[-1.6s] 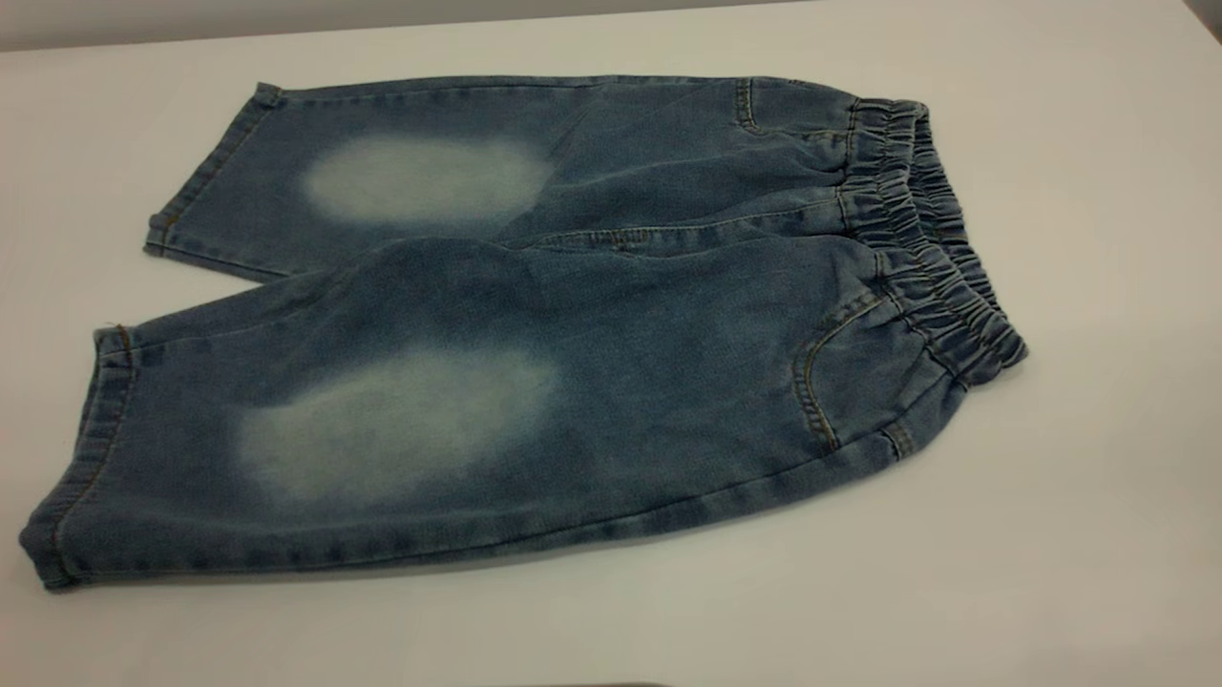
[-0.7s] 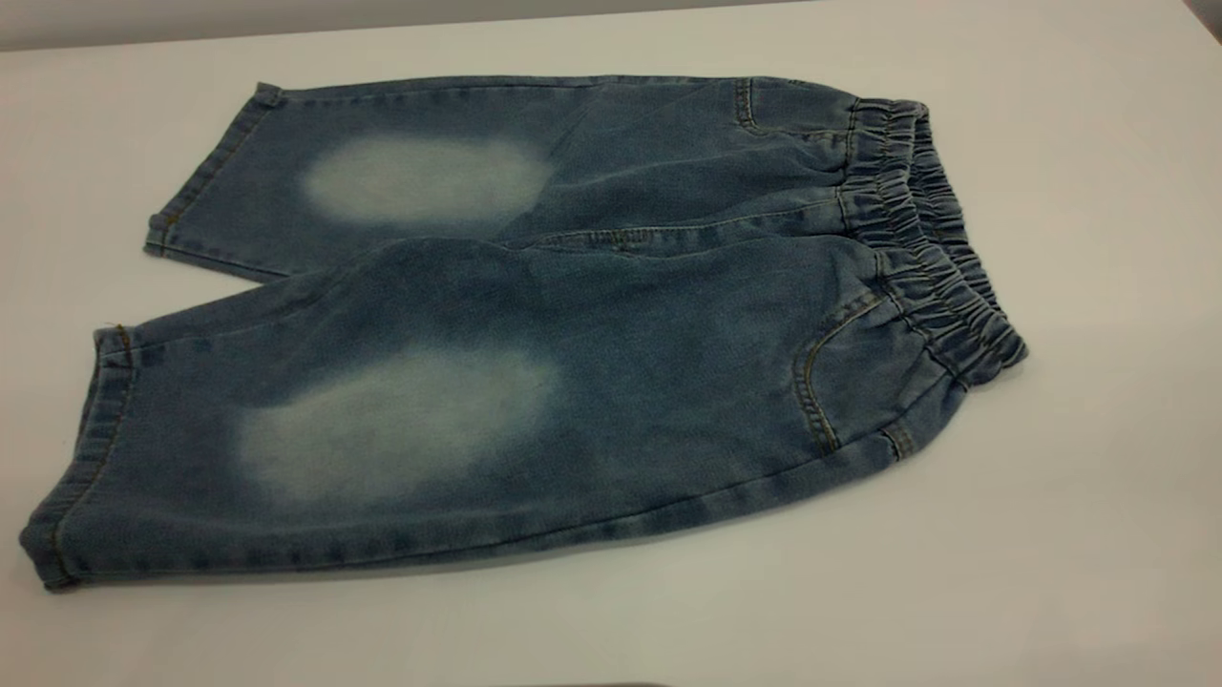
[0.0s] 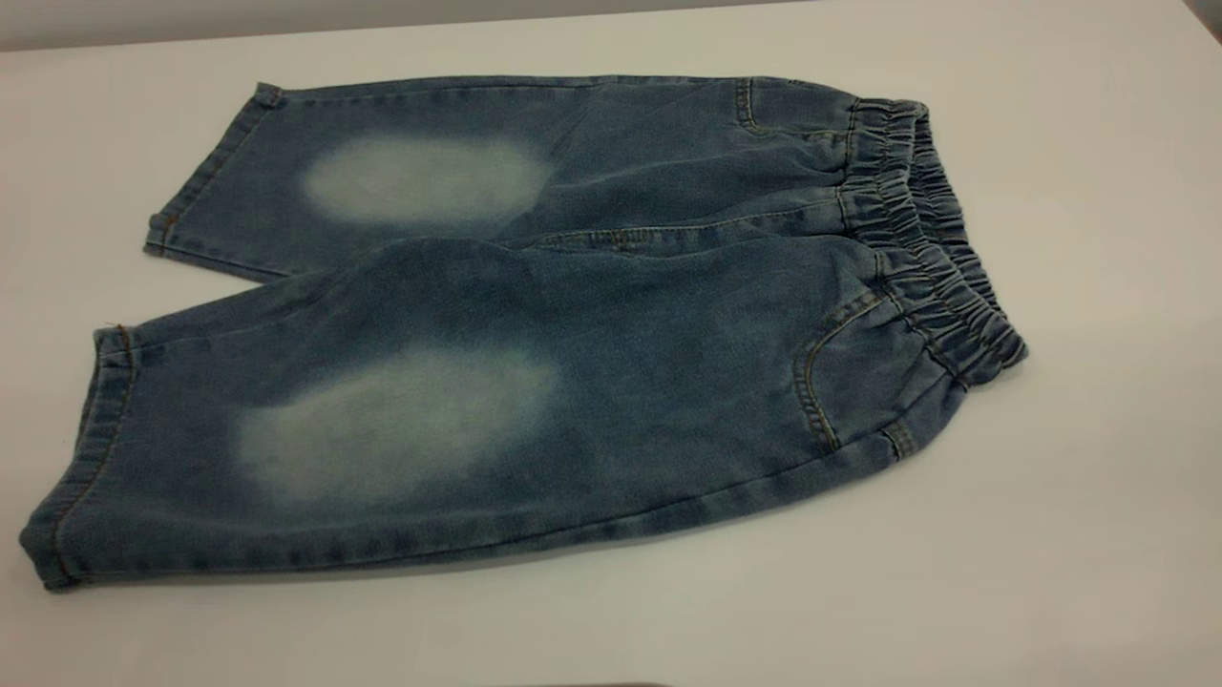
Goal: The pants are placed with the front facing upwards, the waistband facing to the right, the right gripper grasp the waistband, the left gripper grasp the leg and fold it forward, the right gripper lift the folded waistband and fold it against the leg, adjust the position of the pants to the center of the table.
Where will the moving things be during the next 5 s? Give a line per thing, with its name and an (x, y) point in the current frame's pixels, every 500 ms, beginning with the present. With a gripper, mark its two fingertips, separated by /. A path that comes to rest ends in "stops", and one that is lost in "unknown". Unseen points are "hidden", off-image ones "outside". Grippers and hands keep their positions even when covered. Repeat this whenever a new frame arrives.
robot's right gripper: outside outside outside outside (1068, 292)/(1149, 310) (975, 335)/(1045, 354) (958, 389)/(1024, 408) (938, 388)/(1000, 407) (901, 364)/(956, 384) (907, 367)/(949, 382) (934, 370)/(939, 372)

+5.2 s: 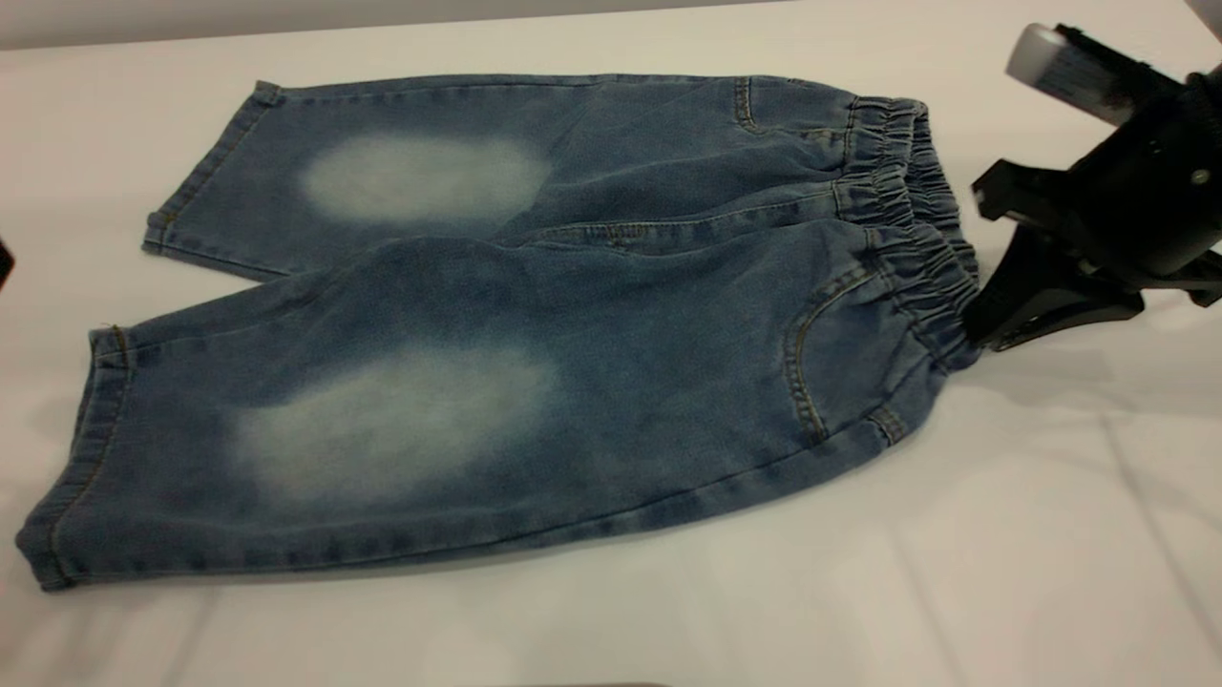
blue denim pants: (512, 319) (515, 319) (514, 319) (514, 319) (514, 319) (514, 319) (511, 319) (505, 325) (508, 345) (525, 364) (536, 345)
robot's left gripper: outside outside outside/(61, 453) (67, 437)/(112, 487) (83, 458)/(111, 517) (99, 496)/(124, 555) (106, 512)/(116, 536) (87, 545)/(89, 547) outside outside outside
robot's right gripper: (947, 364)/(952, 366) (956, 349)/(961, 352) (946, 343)/(951, 346) (942, 341)/(946, 343) (939, 337)/(944, 340) (939, 337)/(943, 339) (938, 337)/(943, 339) (928, 329)/(933, 332) (980, 294)/(985, 297) (1083, 260)/(1089, 263) (1138, 173)/(1144, 176)

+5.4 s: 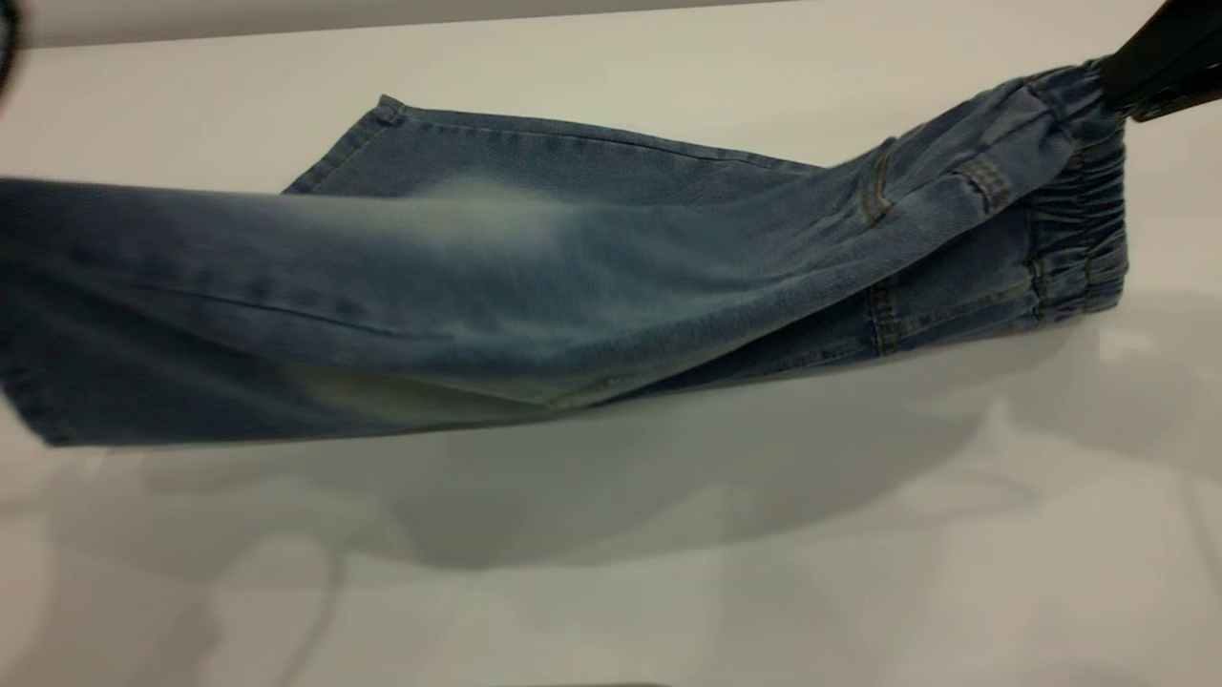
blue denim pants: (542, 273) (609, 233) (644, 228) (667, 228) (672, 233) (681, 234) (694, 229) stops
robot's left gripper: outside (190, 23)/(192, 25) (246, 11)/(248, 12) (329, 28)/(332, 30) (338, 42)/(343, 46) (327, 29)/(364, 45) (315, 31)/(355, 45) (282, 77)/(323, 93) (391, 122)/(428, 142) (411, 123)/(448, 142) (411, 123)/(449, 142)
robot's right gripper: (1094, 129)/(1100, 134) (1027, 109)/(1032, 114) (1014, 132)/(1019, 137) (1026, 162)/(1031, 166) (1027, 162)/(1032, 166) (1021, 131)/(1027, 138) (1020, 89)/(1042, 123) (972, 100)/(1010, 141) (959, 236)/(1031, 291) (952, 333)/(1026, 396) (955, 327)/(1047, 401)

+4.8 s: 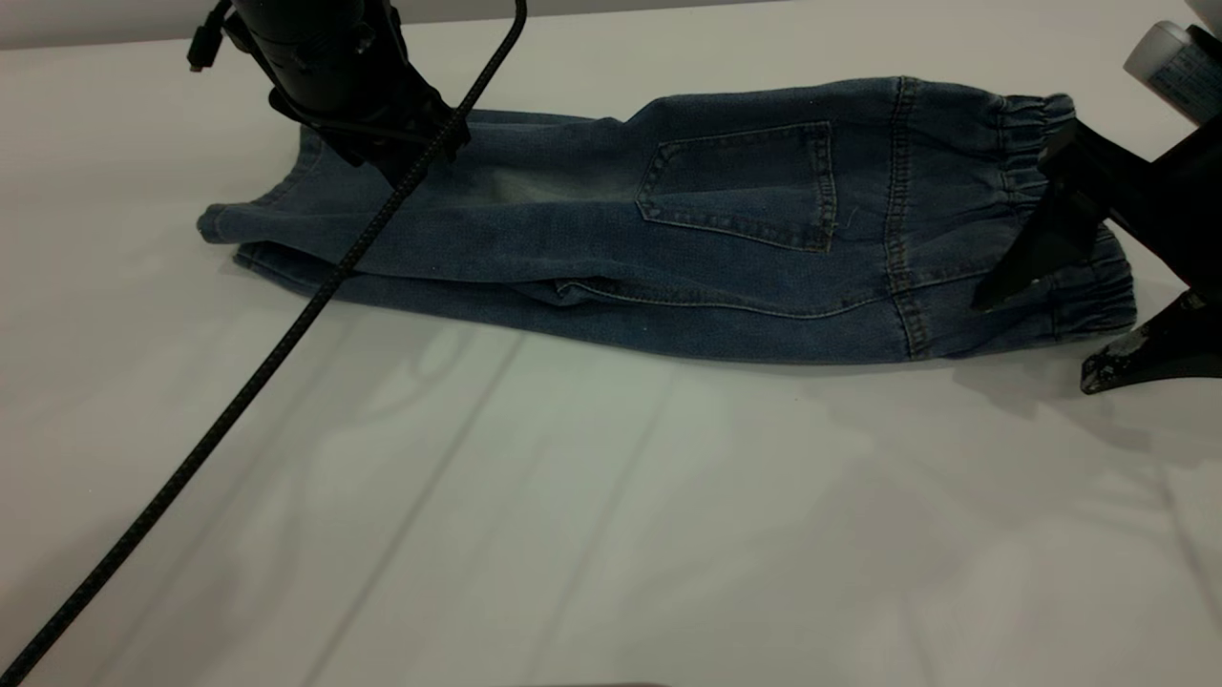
blue denim pants: (699, 225) (699, 225) (699, 225) (699, 225) (702, 223) (709, 215) (706, 204) (730, 217) (727, 216) (698, 219) (659, 225)
robot's left gripper: (411, 123)/(449, 142) (411, 123)/(449, 142) (411, 123)/(449, 142) (411, 123)/(449, 141) (411, 124)/(449, 143) (399, 138)/(437, 157) (549, 154)/(585, 177) (695, 265)/(730, 294) (673, 198)/(713, 224) (499, 140)/(538, 166) (507, 249)/(544, 275)
robot's right gripper: (962, 338)/(1041, 399) (957, 325)/(1042, 393) (951, 280)/(1033, 354) (987, 274)/(1059, 358) (969, 286)/(1021, 362) (1027, 315)/(1039, 330) (1022, 232)/(1034, 245) outside outside outside outside

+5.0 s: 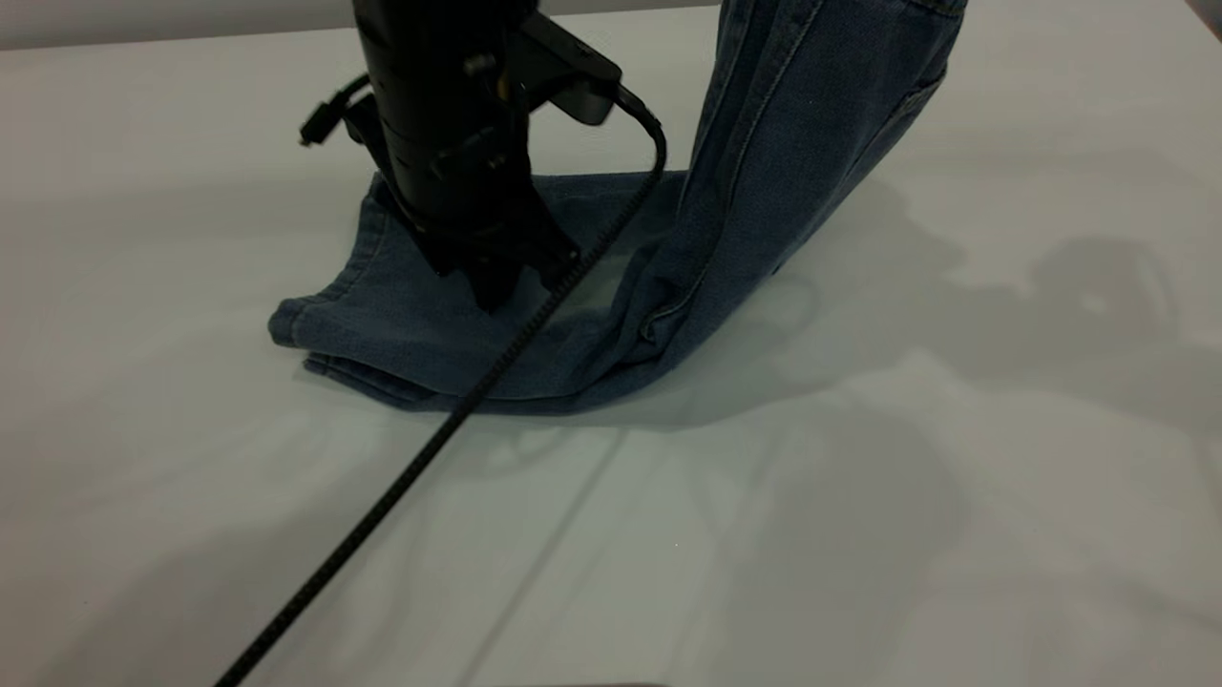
blue denim pants: (659, 225) (651, 228) (640, 232) (619, 244) (586, 258) (563, 269) (550, 277) (536, 285) stops
robot's left gripper: (507, 249)/(544, 275) (578, 265)/(614, 292) (423, 103)/(465, 124) outside outside outside outside outside outside outside outside
robot's right gripper: outside outside outside outside (508, 6)/(524, 11) (476, 154)/(490, 156) (422, 185)/(459, 187) (326, 123)/(411, 140) (275, 162)/(373, 175) (451, 294)/(531, 281) (440, 262)/(518, 258)

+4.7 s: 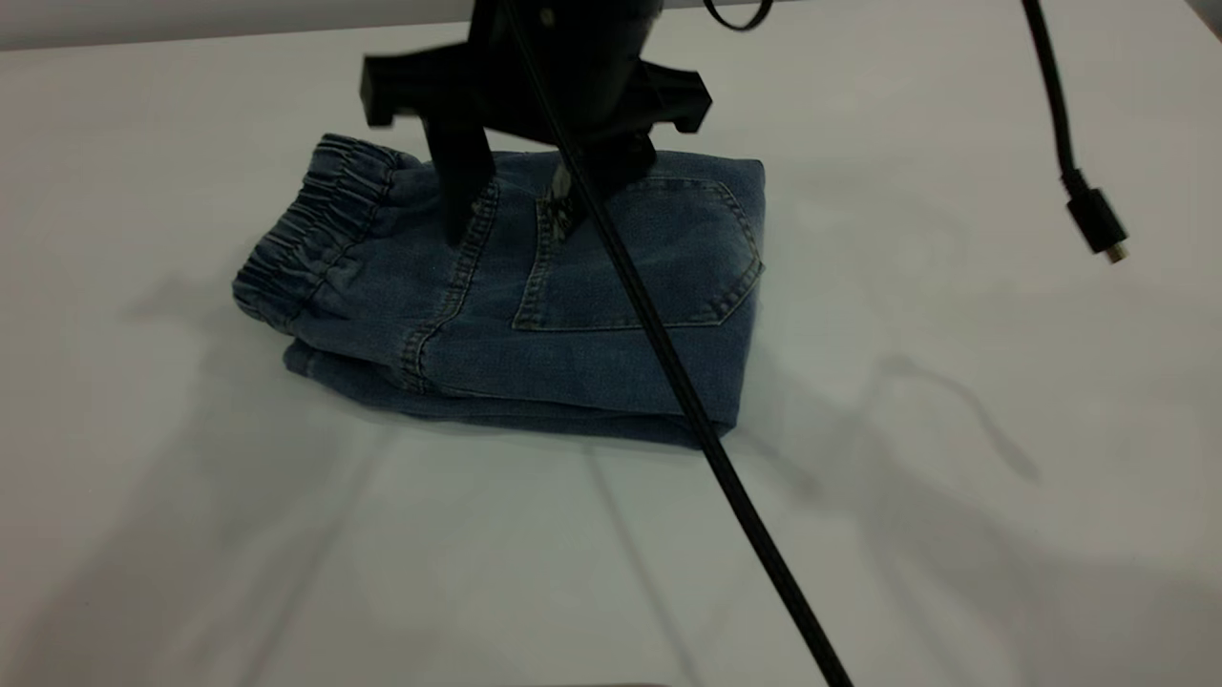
blue denim pants: (531, 288) (532, 289) (533, 291) (549, 302) (573, 315) (571, 315) (570, 315) stops
robot's right gripper: (453, 282)/(531, 274) (440, 293)/(515, 293) (447, 313)/(511, 333) (468, 346)/(525, 357) (562, 404)/(616, 388) (557, 403)/(611, 385) (410, 251)/(469, 239) (324, 343)/(384, 334) outside outside outside

